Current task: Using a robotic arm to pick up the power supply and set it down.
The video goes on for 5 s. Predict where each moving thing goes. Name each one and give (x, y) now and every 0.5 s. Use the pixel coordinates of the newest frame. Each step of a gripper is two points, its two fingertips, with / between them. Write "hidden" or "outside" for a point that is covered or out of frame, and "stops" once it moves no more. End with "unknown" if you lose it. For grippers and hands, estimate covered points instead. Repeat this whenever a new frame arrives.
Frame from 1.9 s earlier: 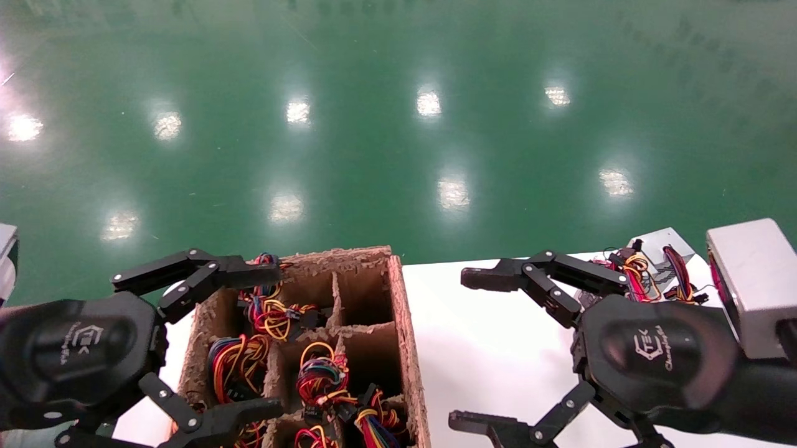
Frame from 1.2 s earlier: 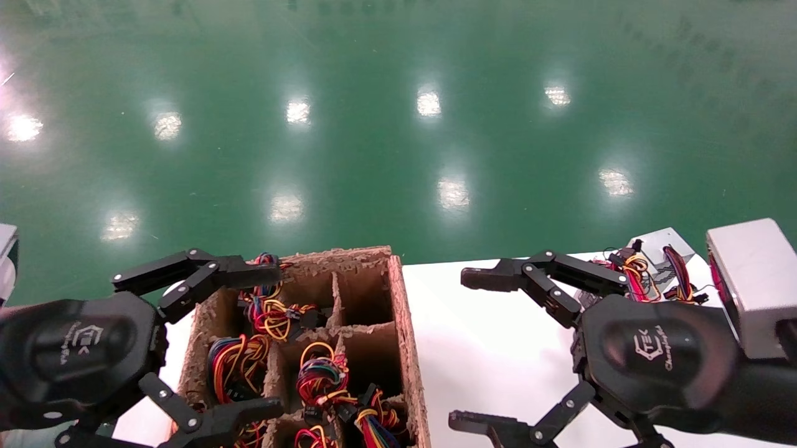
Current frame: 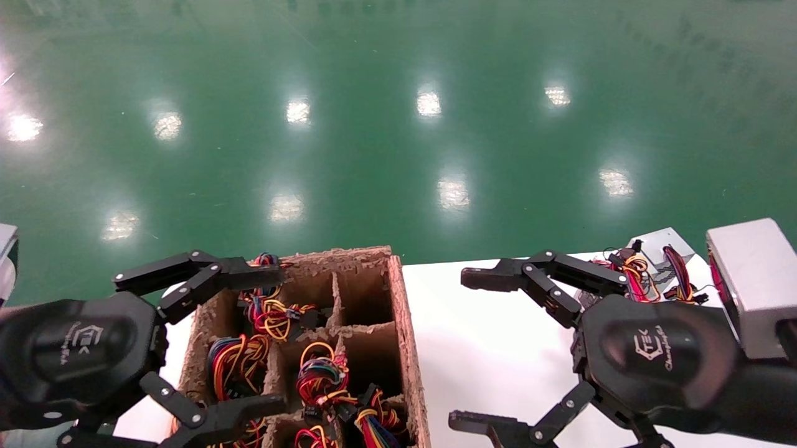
grey power supply with coloured cables: (314, 391) (314, 391) (314, 391) (314, 391) (314, 391) (313, 390) (308, 380) (305, 355) (308, 296) (436, 142) (655, 143)
robot's left gripper: (279, 406)/(281, 281) (289, 390)/(289, 290) (301, 360)/(300, 311) (304, 340)/(304, 329) stops
robot's right gripper: (461, 431)/(464, 316) (431, 391)/(444, 306) (343, 390)/(366, 320) (312, 422)/(337, 353) (312, 420)/(334, 365) (316, 411)/(327, 385) (303, 376)/(307, 366) (305, 292)/(310, 285) (326, 162)/(331, 156) outside outside

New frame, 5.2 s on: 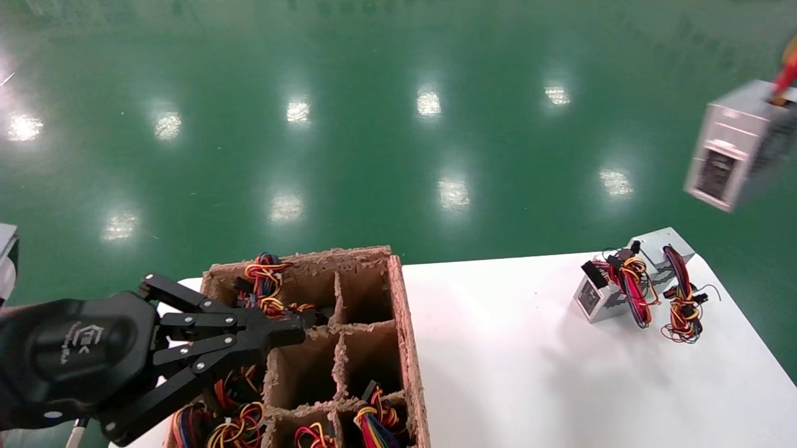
grey power supply with coloured cables: (742, 143) (791, 224) (782, 273) (759, 269) (736, 266) (708, 253) (686, 237) (685, 240) (693, 243) (698, 247) (699, 248)
robot's right gripper: outside outside outside outside (774, 191)/(781, 191) (749, 172)/(756, 172) (735, 177)/(741, 177) (741, 181)/(747, 181) (743, 180)/(749, 180) (725, 180)/(731, 180) (716, 182)/(722, 182)

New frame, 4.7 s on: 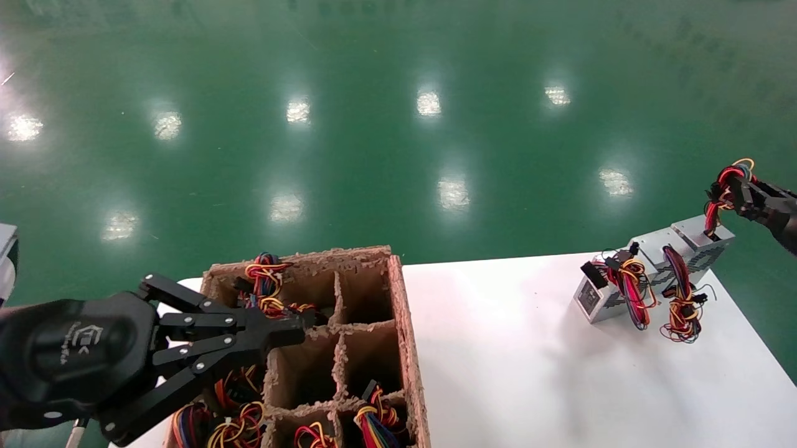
robot's left gripper: (304, 338)/(304, 331) (304, 338)/(304, 331) (304, 338)/(304, 331) (304, 338)/(304, 331) (304, 338)/(304, 331) (304, 338)/(304, 331) (304, 338)/(304, 331) (304, 338)/(304, 331) (304, 342)/(304, 327) (300, 363)/(299, 308) (287, 393)/(288, 288)
robot's right gripper: (721, 180)/(727, 180) (716, 183)/(722, 184) (718, 189)/(729, 189) (713, 190)/(740, 190) (701, 189)/(748, 187) (646, 176)/(695, 168) (573, 181)/(614, 160) (509, 224)/(541, 183) (466, 341)/(482, 258) outside/(461, 338) (463, 447)/(463, 326)

